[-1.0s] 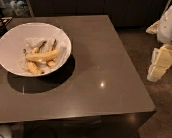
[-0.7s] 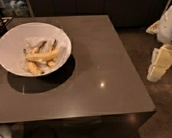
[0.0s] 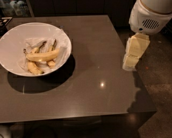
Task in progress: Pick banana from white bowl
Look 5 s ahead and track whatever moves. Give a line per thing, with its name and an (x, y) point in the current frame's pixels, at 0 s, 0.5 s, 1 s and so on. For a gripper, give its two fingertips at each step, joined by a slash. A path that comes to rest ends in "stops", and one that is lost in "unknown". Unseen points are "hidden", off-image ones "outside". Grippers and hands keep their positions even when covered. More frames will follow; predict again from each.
robot gripper: (128, 69)/(127, 60) (117, 67)/(116, 58) (101, 64)/(100, 54) (92, 62)/(91, 52) (83, 60)/(83, 50) (73, 58)/(73, 48) (69, 57)/(69, 47) (65, 56)/(65, 47) (58, 55)/(58, 45) (53, 56)/(53, 45) (48, 57)/(49, 46)

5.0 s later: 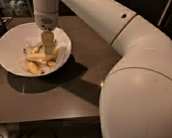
yellow banana: (44, 56) (44, 56) (44, 56) (43, 56) (43, 55) (44, 54) (45, 54) (46, 53) (48, 54) (52, 61) (57, 70)
robot gripper: (48, 57)/(49, 46) (48, 59)/(48, 48) (47, 61)/(48, 50) (47, 62)/(47, 52) (47, 60)/(47, 53) (48, 60)/(48, 53) (49, 59)/(49, 52) (50, 59)/(50, 51) (52, 61)/(53, 52) (56, 69)/(57, 59) (61, 78)/(62, 68)

